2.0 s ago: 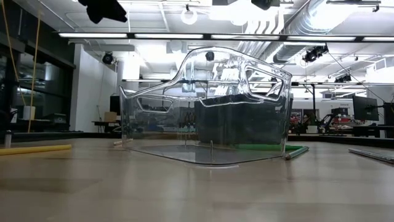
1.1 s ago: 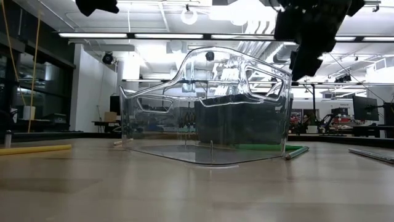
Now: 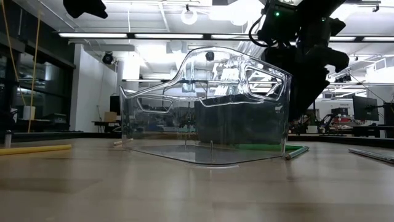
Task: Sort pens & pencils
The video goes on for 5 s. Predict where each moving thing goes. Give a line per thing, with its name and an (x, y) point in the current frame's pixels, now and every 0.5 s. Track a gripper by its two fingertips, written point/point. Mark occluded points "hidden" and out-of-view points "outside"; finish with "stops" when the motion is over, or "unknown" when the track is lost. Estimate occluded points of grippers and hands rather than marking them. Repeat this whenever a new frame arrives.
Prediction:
dark green basket: (238, 120) (237, 120) (236, 120) (236, 120) (236, 120) (236, 120) (236, 120) (237, 120) (258, 121) (280, 121) (289, 121)
robot's right gripper: (294, 120)/(289, 122) (292, 133)/(287, 135) (278, 124)/(275, 126) (268, 86)/(265, 90) (262, 85)/(262, 86) (266, 90)/(265, 91) (270, 100)/(266, 100) (271, 102)/(270, 102) (276, 102)/(276, 102) (284, 102)/(283, 103) (288, 101)/(288, 101)

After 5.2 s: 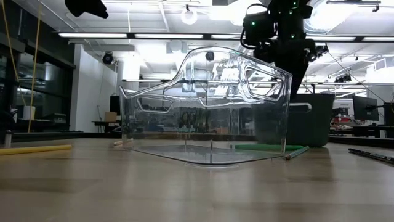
robot's right gripper: (293, 99)/(293, 99) (294, 95)/(294, 95) (297, 95)/(296, 95) (276, 76)/(276, 78) (274, 78)/(270, 82) (276, 111)/(272, 113) (270, 121)/(266, 122) (283, 133)/(279, 134) (275, 132)/(271, 133) (273, 142)/(269, 143) (273, 148)/(269, 149)

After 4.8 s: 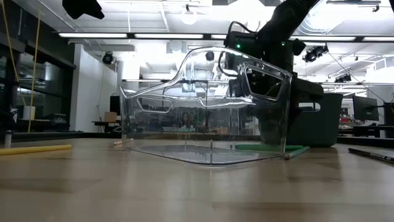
clear plastic bin: (207, 111) (207, 111) (207, 111) (207, 111) (207, 111) (204, 110) (197, 109) stops
green pen: (268, 147) (268, 147) (268, 147) (266, 147) (265, 147) (260, 145) (247, 136) (239, 133) (226, 120) (213, 104) (205, 88)
robot's right gripper: (274, 148)/(269, 149) (272, 148)/(270, 148) (272, 148)/(270, 148) (271, 148)/(269, 148) (267, 148)/(266, 148) (265, 146)/(263, 146) (248, 135)/(247, 135) (238, 133)/(238, 133) (216, 118)/(217, 118) (206, 107)/(207, 107) (200, 88)/(202, 89)

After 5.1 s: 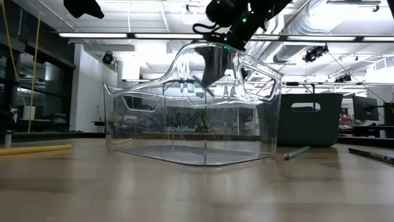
green pen: (204, 86) (237, 65) (265, 62) (282, 73) (284, 87) (291, 92) hidden hidden hidden hidden hidden
robot's left gripper: (102, 17)/(99, 12) (102, 17)/(99, 12) (102, 17)/(99, 12) (102, 17)/(98, 12) (100, 16)/(96, 11) (100, 16)/(96, 11) (100, 16)/(96, 11) (100, 16)/(96, 11) (94, 26)/(91, 19) (85, 26)/(80, 18) (87, 27)/(82, 19)
robot's right gripper: (202, 86)/(204, 86) (231, 68)/(232, 69) (263, 62)/(264, 62) (280, 72)/(281, 72) (281, 88)/(283, 88) (290, 93)/(292, 93) (290, 98)/(295, 98) (276, 87)/(281, 88) (264, 52)/(266, 57) (309, 31)/(306, 39) (354, 66)/(344, 71)

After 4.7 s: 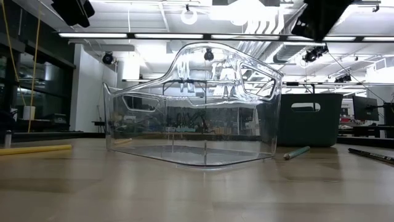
robot's left gripper: (87, 26)/(81, 19) (88, 26)/(83, 19) (89, 26)/(85, 18) (95, 28)/(93, 21) (90, 25)/(83, 19) (84, 22)/(75, 16) (81, 22)/(72, 16) stops
robot's right gripper: (324, 34)/(318, 42) (351, 81)/(342, 84) (309, 69)/(307, 72) (317, 61)/(321, 63) (333, 74)/(340, 74) (329, 89)/(339, 90) (337, 100)/(351, 102) (350, 127)/(365, 129) (354, 144)/(370, 145) (359, 150)/(376, 152) (365, 156)/(383, 158)

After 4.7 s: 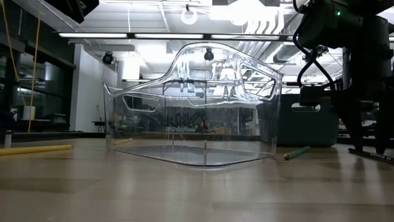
black pen: (372, 155) (374, 155) (376, 155) (374, 156) (374, 156) (378, 155) (380, 154) (378, 152) (373, 148) (359, 130) (336, 101)
robot's right gripper: (361, 154)/(379, 156) (368, 156)/(383, 158) (374, 157)/(382, 157) (367, 156)/(374, 156) (363, 155)/(370, 156) (383, 157)/(392, 157) outside outside (369, 151)/(370, 151) (354, 133)/(355, 133) (340, 109)/(341, 109)

